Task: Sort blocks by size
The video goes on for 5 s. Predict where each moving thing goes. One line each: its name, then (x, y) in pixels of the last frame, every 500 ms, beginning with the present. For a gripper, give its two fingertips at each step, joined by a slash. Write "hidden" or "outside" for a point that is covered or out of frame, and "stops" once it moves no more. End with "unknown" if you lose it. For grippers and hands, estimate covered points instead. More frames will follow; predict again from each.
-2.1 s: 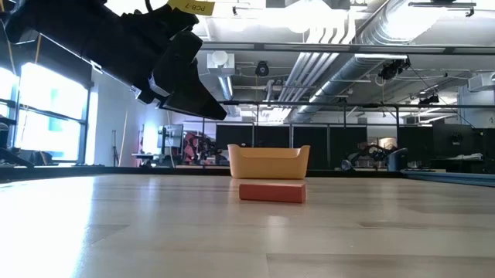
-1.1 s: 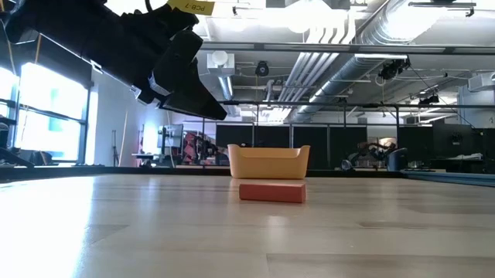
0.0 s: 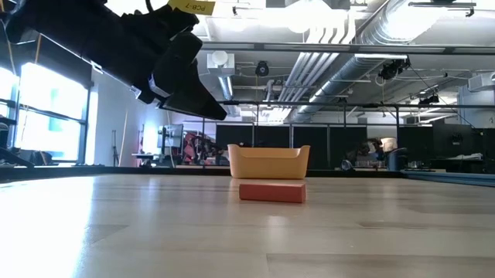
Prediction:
red rectangular block: (272, 192) (272, 192) (272, 192) (272, 192) (272, 192) (272, 192) (270, 192) (267, 192) (272, 101) (263, 125) (253, 149)
robot's left gripper: (219, 115)/(223, 115) (219, 115)/(224, 115) (219, 115)/(223, 115) (219, 115)/(224, 115) (219, 115)/(224, 115) (252, 105)/(253, 105) (285, 147)/(280, 154) (294, 194)/(292, 202) (285, 104)/(288, 105) (269, 131)/(272, 131) (254, 155)/(258, 156)
robot's right gripper: outside outside outside outside outside outside (460, 29)/(447, 37) (404, 29)/(397, 35) (396, 34)/(391, 39) (388, 38)/(384, 42) (387, 42)/(383, 46)

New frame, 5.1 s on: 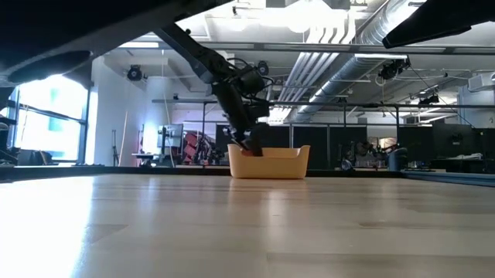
robot's left gripper: (254, 155)/(259, 156) (251, 155)/(258, 157) (256, 164)/(261, 164) (272, 153)/(277, 153) (271, 155)/(275, 156) (268, 92)/(269, 91) (188, 66)/(188, 64) (175, 44)/(175, 41) (175, 47)/(175, 45) (176, 44)/(176, 42) (165, 11)/(164, 9)
robot's right gripper: (387, 43)/(384, 46) (387, 43)/(384, 46) (387, 43)/(384, 46) (388, 43)/(384, 47) (392, 45)/(387, 49) (457, 48)/(446, 54) (359, 86)/(346, 92) (368, 15)/(364, 22) (402, 18)/(396, 26) (400, 25)/(394, 32) outside/(407, 8)

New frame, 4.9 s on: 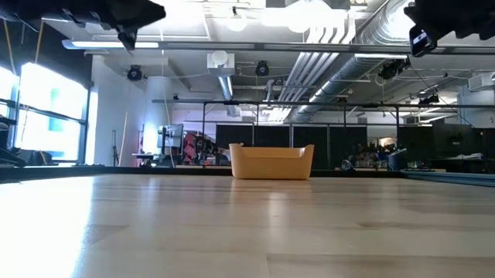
robot's left gripper: (168, 16)/(167, 13) (149, 23)/(148, 21) (128, 34)/(127, 31) (124, 38)/(122, 36) (124, 42)/(122, 40) (124, 44)/(122, 42) (124, 45)/(123, 43) (125, 55)/(123, 53) (120, 52)/(118, 49) (123, 65)/(121, 63) (124, 67)/(122, 65)
robot's right gripper: (413, 6)/(404, 14) (420, 10)/(408, 18) (420, 7)/(409, 16) outside/(410, 8) (396, 26)/(390, 33) (401, 38)/(394, 45) (396, 54)/(390, 61) (401, 56)/(395, 63) (400, 70)/(394, 76) (402, 82)/(396, 88) (401, 88)/(396, 94)

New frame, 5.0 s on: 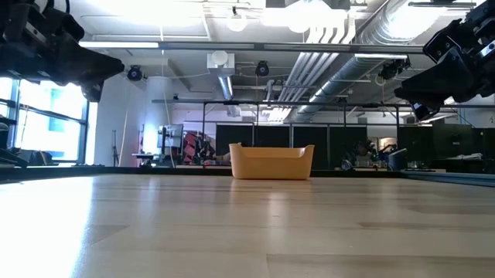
robot's right gripper: (401, 88)/(396, 94) (401, 87)/(395, 92) (401, 87)/(395, 92) (403, 85)/(397, 90) (407, 65)/(400, 71) (401, 62)/(394, 67) (398, 64)/(392, 68) stops

